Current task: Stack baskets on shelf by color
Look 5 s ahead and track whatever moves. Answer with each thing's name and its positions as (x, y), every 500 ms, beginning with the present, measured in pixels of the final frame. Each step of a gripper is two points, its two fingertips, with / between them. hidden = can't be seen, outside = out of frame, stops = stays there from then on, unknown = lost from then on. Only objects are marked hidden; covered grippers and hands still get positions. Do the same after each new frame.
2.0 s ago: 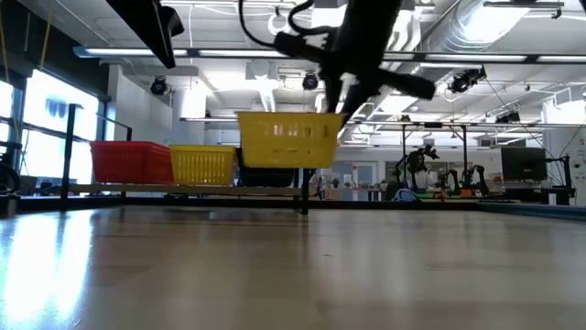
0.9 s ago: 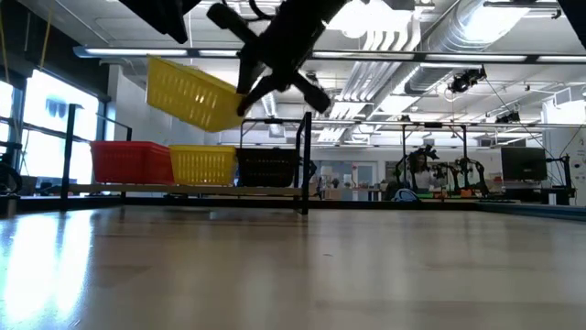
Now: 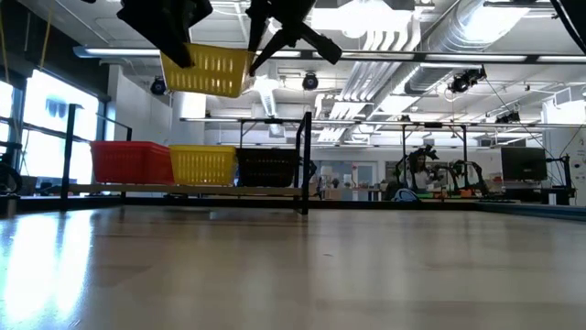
yellow plastic basket: (207, 71) (209, 74) (208, 68) (206, 83) (205, 105) (205, 128) (204, 151) (203, 157) (202, 161) stops
robot's left gripper: (190, 69)/(186, 68) (183, 69)/(183, 69) (187, 60)/(187, 60) (194, 73)/(194, 73) (197, 109)/(197, 109) (194, 130)/(194, 130) (193, 146)/(193, 146) (193, 145)/(191, 147) (195, 133)/(192, 136) (208, 135)/(204, 137) (197, 145)/(194, 149)
robot's right gripper: (246, 69)/(246, 69) (241, 67)/(248, 72) (257, 36)/(271, 47) (295, 11)/(306, 19) (320, 13)/(330, 18) (323, 22)/(332, 27) stops

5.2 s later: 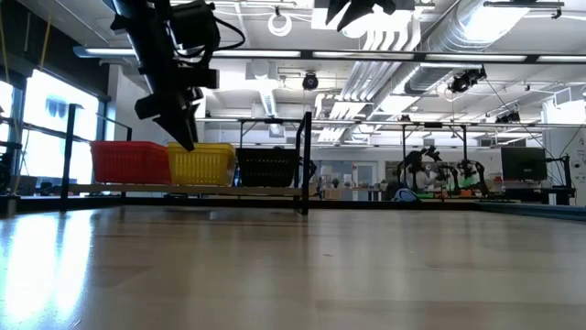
robot's left gripper: (195, 145)/(191, 150) (185, 148)/(182, 152) (177, 150)/(174, 153) (174, 152)/(173, 154) (174, 153)/(173, 154) (188, 138)/(187, 139) (228, 105)/(228, 105) (266, 101)/(268, 100) (277, 133)/(279, 133) (281, 148)/(283, 149) (282, 149)/(284, 149)

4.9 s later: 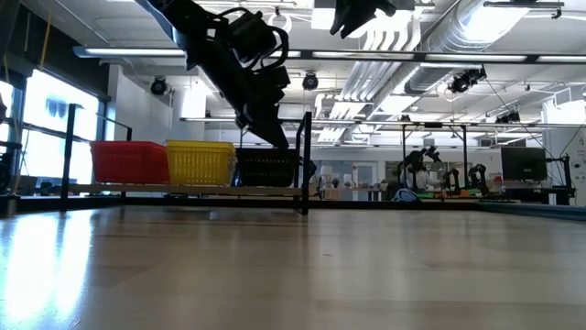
robot's left gripper: (284, 148)/(286, 148) (281, 150)/(283, 150) (283, 148)/(285, 148) (272, 121)/(274, 121) (243, 90)/(246, 90) (226, 62)/(228, 62) (220, 60)/(221, 60) (220, 60)/(222, 60) (220, 57)/(222, 58) (216, 60)/(218, 61) (215, 61)/(218, 62)
robot's right gripper: (331, 35)/(339, 38) (331, 35)/(339, 38) (331, 35)/(340, 38) (329, 34)/(338, 38) (339, 48)/(347, 51) (354, 91)/(363, 95) (347, 136)/(357, 142) (326, 143)/(333, 152) (323, 151)/(329, 161) (309, 159)/(315, 169) (304, 166)/(311, 175)

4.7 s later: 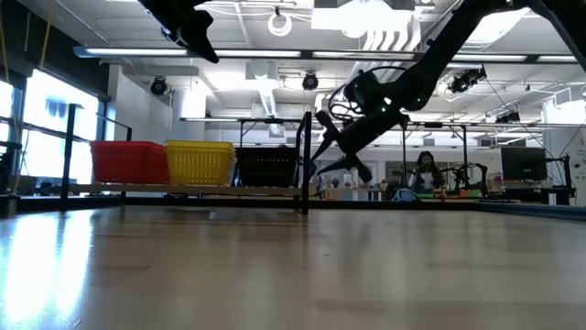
robot's left gripper: (215, 61)/(217, 62) (216, 61)/(218, 62) (216, 61)/(218, 62) (215, 62)/(217, 63) (205, 65)/(206, 64) (184, 64)/(185, 62) (163, 57)/(163, 53) (151, 75)/(151, 69) (152, 68)/(153, 62) (159, 94)/(160, 90) (159, 97)/(160, 93)
robot's right gripper: (308, 163)/(314, 172) (301, 167)/(308, 176) (297, 165)/(304, 174) (297, 163)/(304, 173) (323, 156)/(331, 164) (357, 123)/(367, 128) (354, 109)/(364, 115) (374, 65)/(383, 72) (421, 5)/(428, 15) (444, 42)/(451, 51) (432, 67)/(433, 80)

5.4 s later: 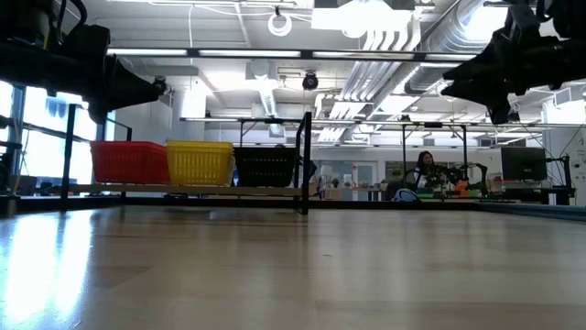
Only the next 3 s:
robot's right gripper: (441, 79)/(440, 91) (447, 106)/(445, 117) stops

